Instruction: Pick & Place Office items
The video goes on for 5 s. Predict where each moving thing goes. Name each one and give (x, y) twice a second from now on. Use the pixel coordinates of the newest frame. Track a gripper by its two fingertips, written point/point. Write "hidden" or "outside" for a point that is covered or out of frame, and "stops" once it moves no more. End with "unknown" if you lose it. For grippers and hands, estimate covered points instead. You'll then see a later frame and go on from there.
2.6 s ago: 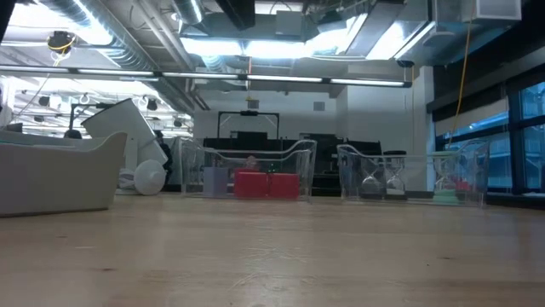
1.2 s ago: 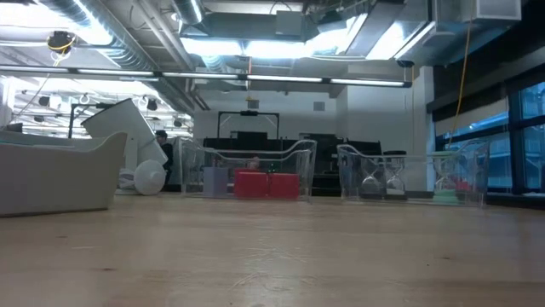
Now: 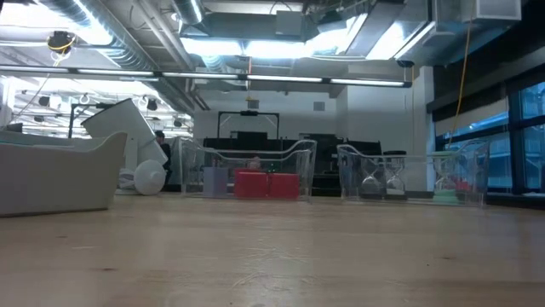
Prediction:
hourglass with blue sand: hidden hidden hidden (389, 41) (375, 82) (364, 117) (362, 129) (361, 138) (363, 142) (364, 146) (366, 151)
robot's left gripper: outside outside outside (360, 73)/(375, 68) (363, 119)/(373, 123) (350, 110)/(348, 125) (364, 106)/(351, 120) (365, 120)/(350, 131) (375, 124)/(358, 132) (378, 126)/(360, 134) (382, 136)/(364, 144)

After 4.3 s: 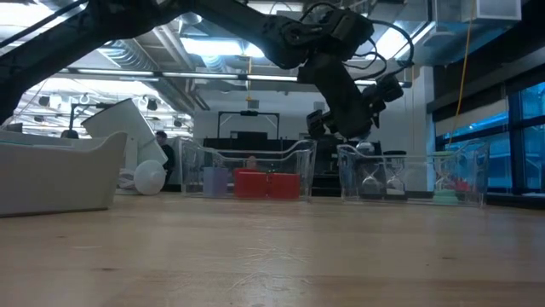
hourglass with blue sand: (364, 143) (365, 149) (367, 154) (373, 173) (378, 188) stops
robot's left gripper: (377, 126)/(359, 134) (380, 135)/(362, 142) (383, 136)/(365, 144) (381, 136)/(362, 145) (378, 97)/(363, 111) (366, 28)/(365, 45) (442, 62)/(454, 67) (406, 61)/(409, 26) outside outside outside

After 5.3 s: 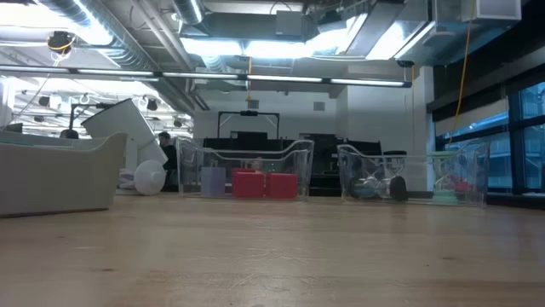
hourglass with red sand: hidden hidden hidden hidden hidden hidden (92, 70) (256, 21) hidden hidden hidden
robot's left gripper: outside outside outside outside outside outside (42, 48)/outside outside outside outside outside

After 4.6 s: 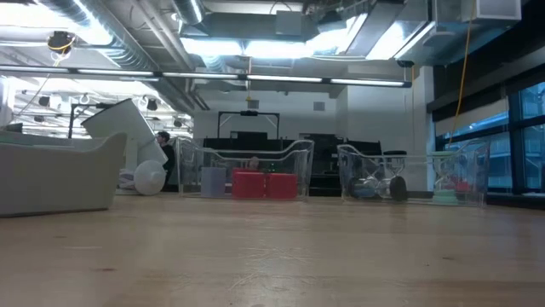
hourglass with red sand: hidden hidden hidden hidden hidden hidden (391, 36) (416, 108) (433, 135) (436, 148) (440, 161)
robot's right gripper: outside outside outside outside outside outside (417, 33)/(422, 41) (446, 104)/(453, 102) (465, 127)/(476, 122) (470, 144)/(481, 138) (469, 154)/(478, 147)

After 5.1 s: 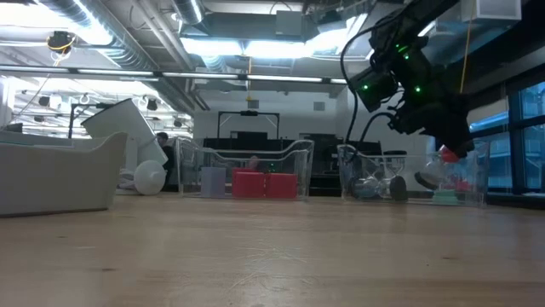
hourglass with red sand: (441, 164) (439, 189) stops
robot's left gripper: outside outside outside outside outside (113, 35)/(115, 27) (84, 74)/(84, 73) (89, 50)/(89, 50) (148, 84)/(148, 84) (131, 104)/(131, 103) (134, 99)/(134, 98)
robot's right gripper: (468, 154)/(476, 147) (453, 154)/(461, 144) (407, 92)/(420, 87) (421, 37)/(433, 47) (429, 66)/(435, 82) (426, 74)/(426, 93) (451, 60)/(430, 88) (463, 71)/(435, 94) (462, 65)/(434, 90) (456, 68)/(431, 90) (455, 92)/(433, 111)

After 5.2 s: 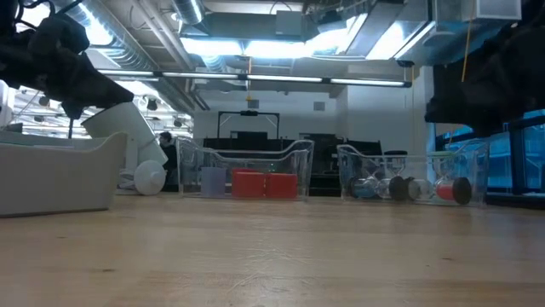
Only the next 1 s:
robot's right gripper: (435, 98)/(427, 115) (427, 110)/(432, 122) (441, 121)/(431, 125)

